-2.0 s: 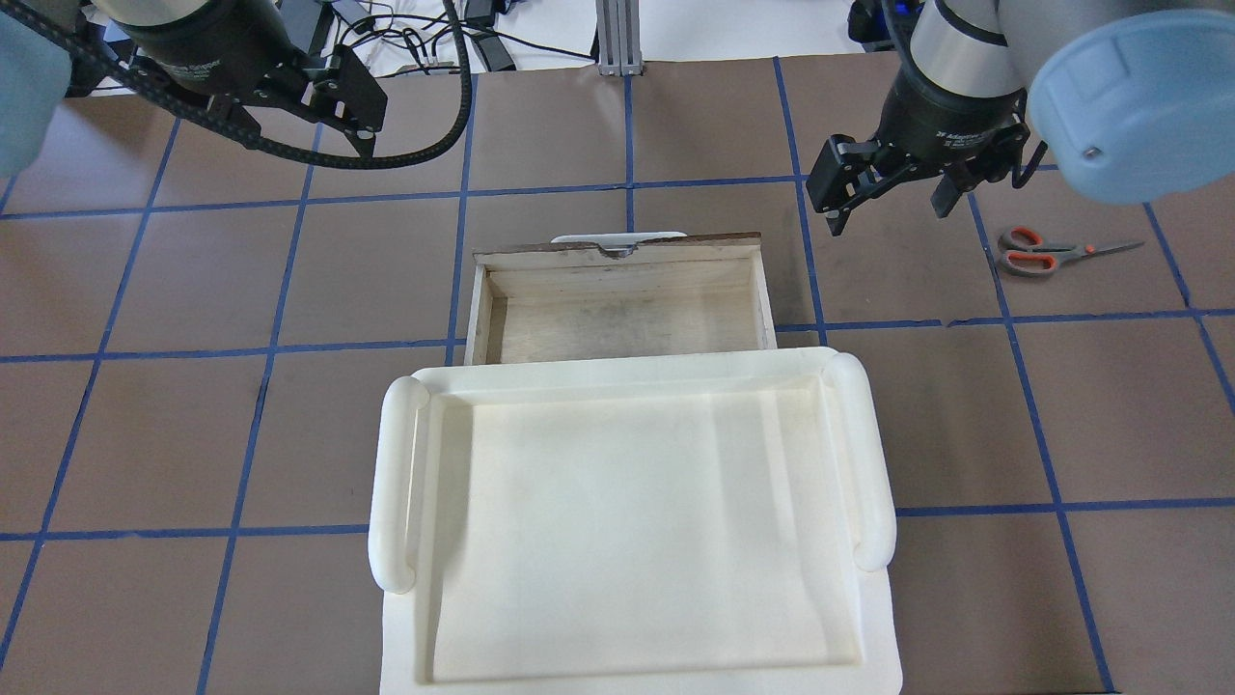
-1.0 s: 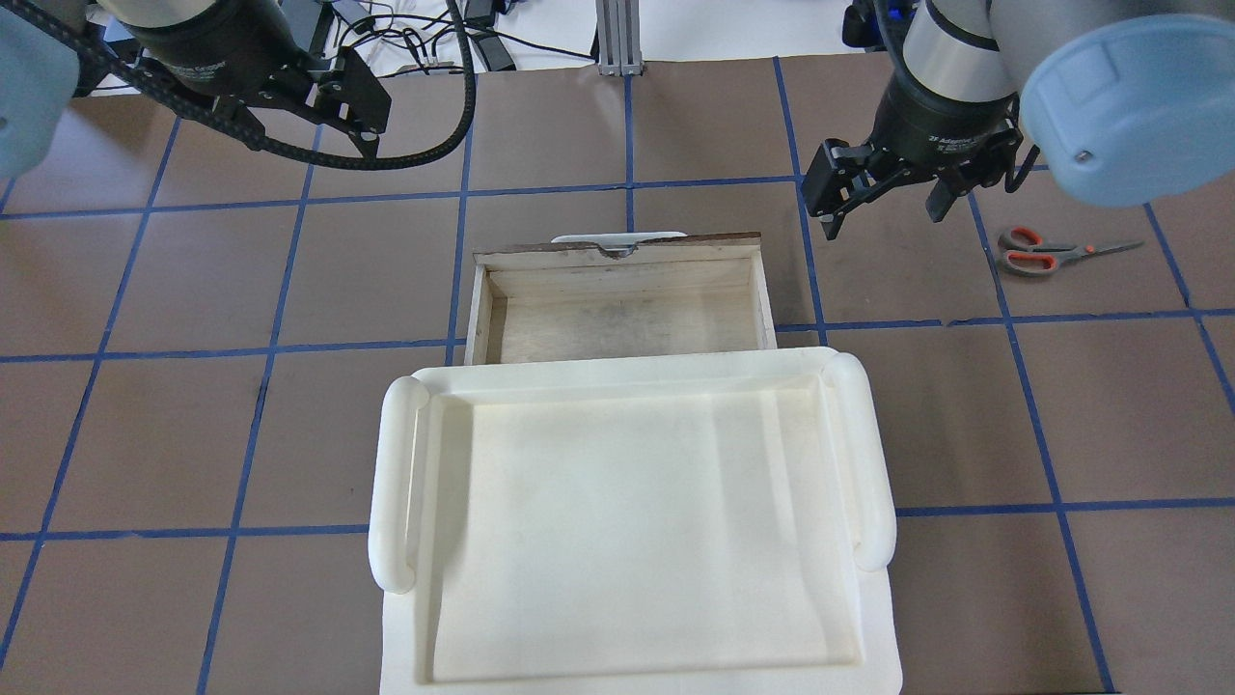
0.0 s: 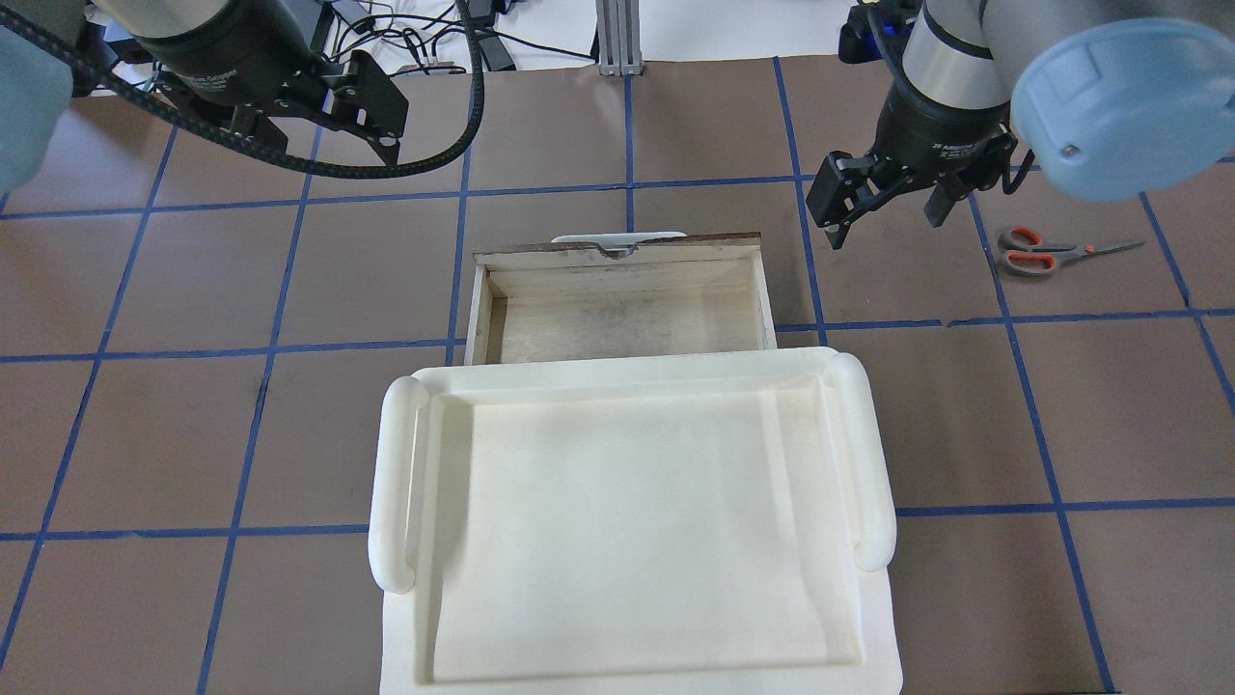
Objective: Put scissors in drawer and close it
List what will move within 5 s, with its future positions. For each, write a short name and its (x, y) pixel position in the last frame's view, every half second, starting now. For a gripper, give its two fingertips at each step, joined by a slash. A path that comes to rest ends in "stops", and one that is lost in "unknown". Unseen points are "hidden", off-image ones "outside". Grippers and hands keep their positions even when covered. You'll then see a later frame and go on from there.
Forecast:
robot's left gripper: (291, 155)/(393, 156) (304, 173)/(404, 173) (297, 176)/(397, 176) (292, 184)/(392, 184) (289, 191)/(388, 191) (280, 204)/(380, 203) (250, 206)/(350, 198) (256, 217)/(354, 208) (240, 221)/(342, 212) (219, 212)/(326, 204) (220, 206)/(327, 197)
robot's right gripper: (849, 237)/(940, 212) (955, 225)/(1018, 175) (1042, 228)/(1068, 165) (1090, 241)/(1080, 178) (1109, 251)/(1085, 191) (1108, 262)/(1080, 205) (1099, 269)/(1068, 215) (1101, 276)/(1071, 223) (1097, 280)/(1069, 228) (1086, 270)/(1071, 244) (1097, 259)/(1084, 237)

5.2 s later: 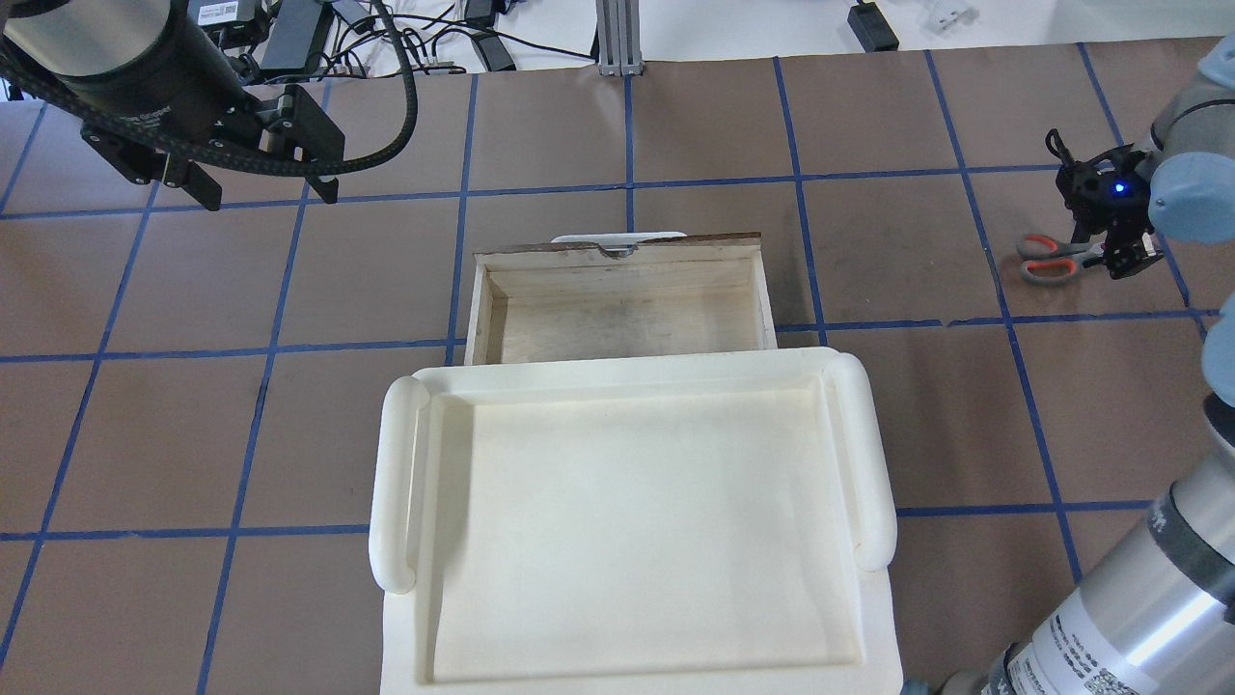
orange and grey scissors: (1079, 257) (1073, 216) (980, 184) (814, 204) (680, 256) (625, 292) (613, 316) (617, 326) stops
robot's left gripper: (237, 208)/(342, 198) (261, 231)/(362, 216) (266, 239)/(367, 224) (255, 234)/(358, 219) (219, 223)/(328, 212) (217, 223)/(325, 211) (210, 229)/(320, 218) (214, 233)/(323, 223) (234, 240)/(342, 233) (286, 219)/(384, 208) (397, 180)/(483, 166)
robot's right gripper: (1103, 250)/(1090, 229) (1077, 209)/(1063, 184) (982, 195)/(972, 168) (834, 218)/(829, 189) (699, 274)/(699, 245) (632, 315)/(634, 286) (624, 334)/(625, 306) (629, 336)/(631, 292) (671, 292)/(693, 218) (763, 235)/(829, 183) (844, 228)/(933, 209)

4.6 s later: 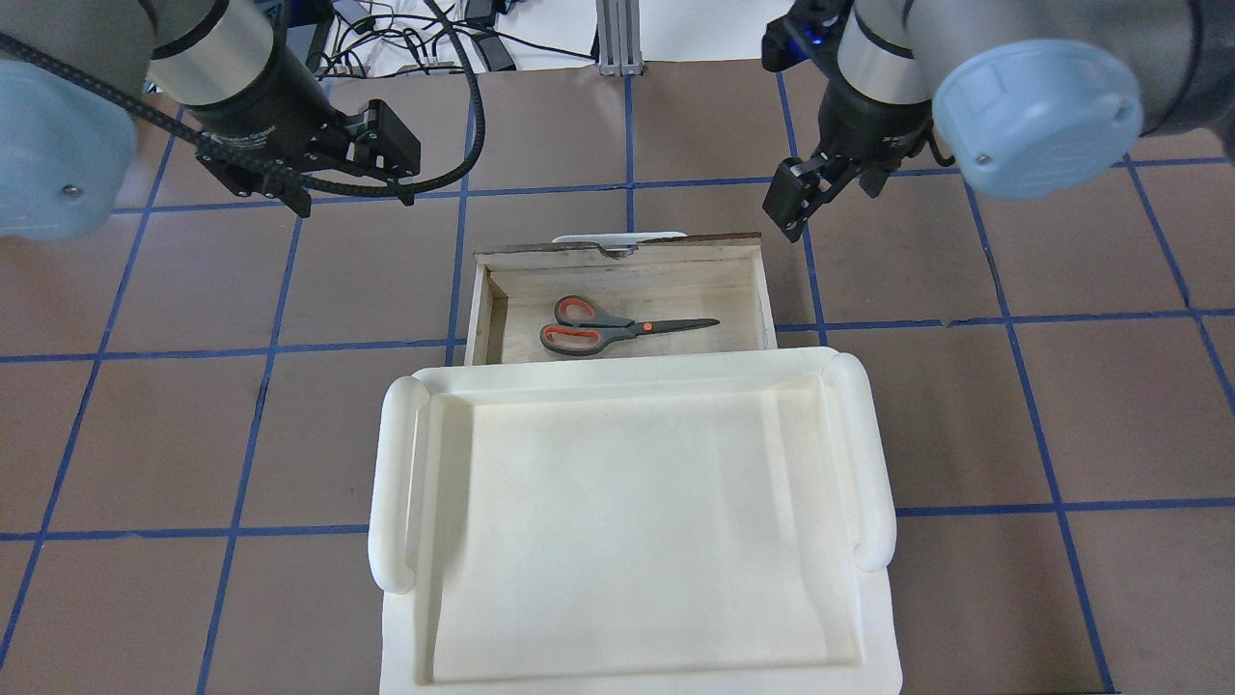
orange and grey scissors: (617, 326) (617, 326) (617, 326) (617, 326) (617, 326) (617, 326) (617, 326) (617, 326) (617, 332) (616, 345) (616, 359)
wooden drawer with white handle: (621, 309) (621, 309) (621, 309) (621, 309) (621, 309) (621, 309) (621, 309) (621, 309) (621, 314) (621, 328) (621, 341)
robot's left gripper: (309, 211)/(404, 198) (424, 171)/(508, 158) (504, 156)/(581, 144) (536, 171)/(607, 159) (549, 185)/(616, 175) (578, 212)/(644, 202) (594, 239)/(660, 229) (598, 255)/(662, 247) (599, 261)/(665, 254) (606, 263)/(674, 256) (600, 277)/(670, 272)
robot's right gripper: (790, 232)/(865, 190) (850, 225)/(941, 208) (858, 215)/(957, 204) (856, 213)/(956, 203) (832, 222)/(932, 211) (825, 224)/(928, 211) (839, 224)/(943, 208) (843, 219)/(947, 202) (854, 216)/(958, 200) stops

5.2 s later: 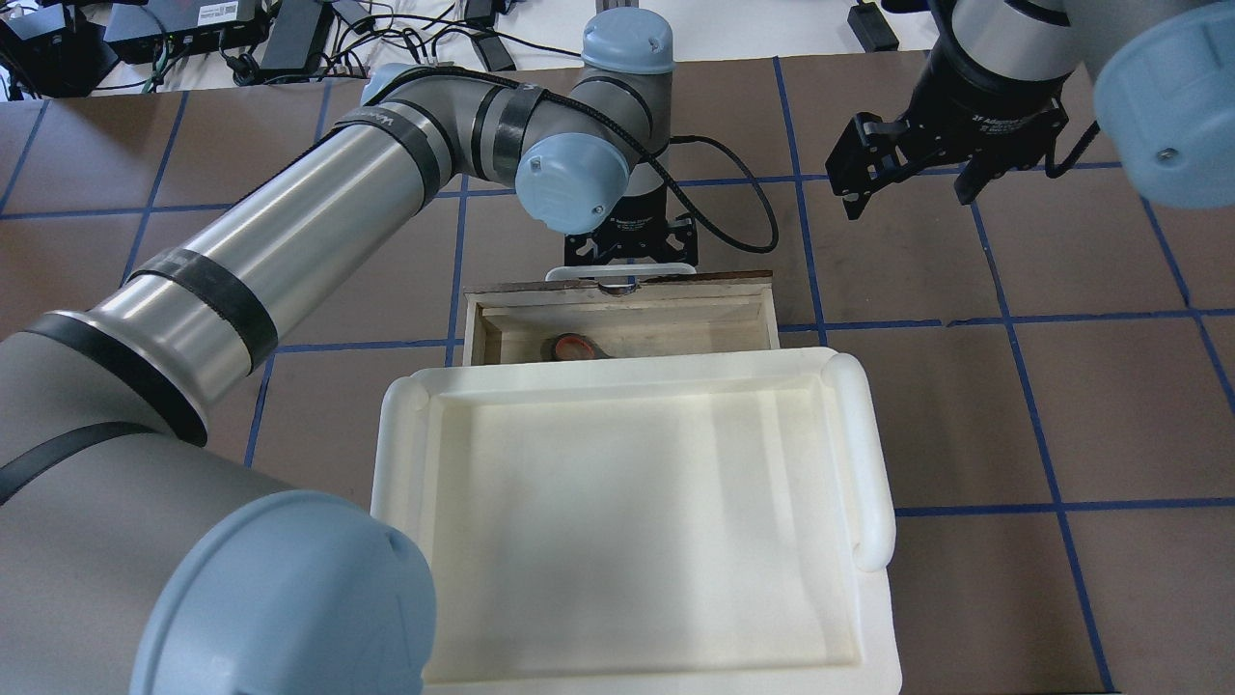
wooden drawer with white handle: (621, 346) (621, 388) hidden hidden hidden hidden hidden hidden hidden hidden hidden
robot's left gripper: (597, 284)/(668, 279) (583, 321)/(657, 318) (569, 368)/(648, 370) (561, 380)/(642, 384) (563, 335)/(649, 334) (561, 280)/(659, 273) (521, 289)/(627, 276) (386, 230)/(493, 217) (315, 202)/(421, 193) (293, 195)/(395, 192) (304, 204)/(405, 197)

